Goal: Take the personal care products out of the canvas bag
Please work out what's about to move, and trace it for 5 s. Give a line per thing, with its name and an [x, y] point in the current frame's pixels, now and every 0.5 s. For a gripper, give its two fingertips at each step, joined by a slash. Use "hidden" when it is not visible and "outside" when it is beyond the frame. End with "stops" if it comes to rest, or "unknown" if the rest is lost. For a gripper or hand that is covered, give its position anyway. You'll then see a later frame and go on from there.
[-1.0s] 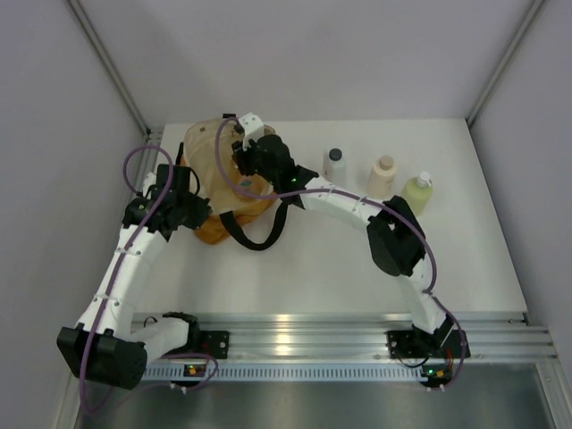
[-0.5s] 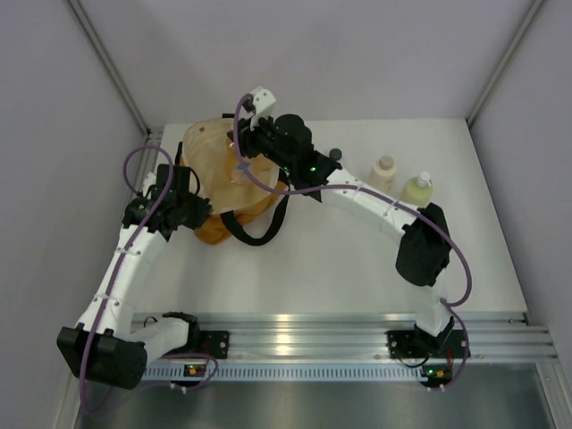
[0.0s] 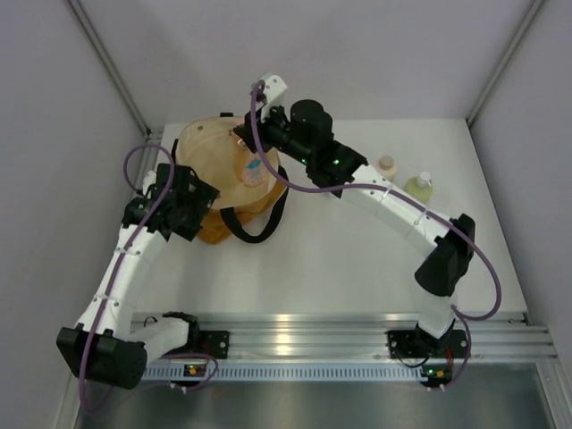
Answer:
peach bottle with pink cap: [249, 160] [269, 146] [320, 165] [361, 191] [361, 193] stops
robot's left gripper: [200, 226]/[217, 196] [185, 203]/[206, 175] [164, 181]/[192, 157] [155, 183]/[186, 162] [157, 185]/[188, 165] [158, 186]/[188, 165] [157, 186]/[188, 165] [148, 186]/[181, 166] [137, 206]/[173, 189] [127, 222]/[167, 209] [133, 226]/[172, 213]
robot's right gripper: [234, 128]/[243, 121] [254, 111]/[263, 103] [328, 105]/[339, 100] [364, 163]/[373, 160] [362, 166]/[371, 163] [358, 169]/[367, 166] [350, 165]/[378, 157] [379, 139]/[418, 133] [436, 190]/[480, 195] [452, 223]/[498, 229] [451, 222]/[497, 228]

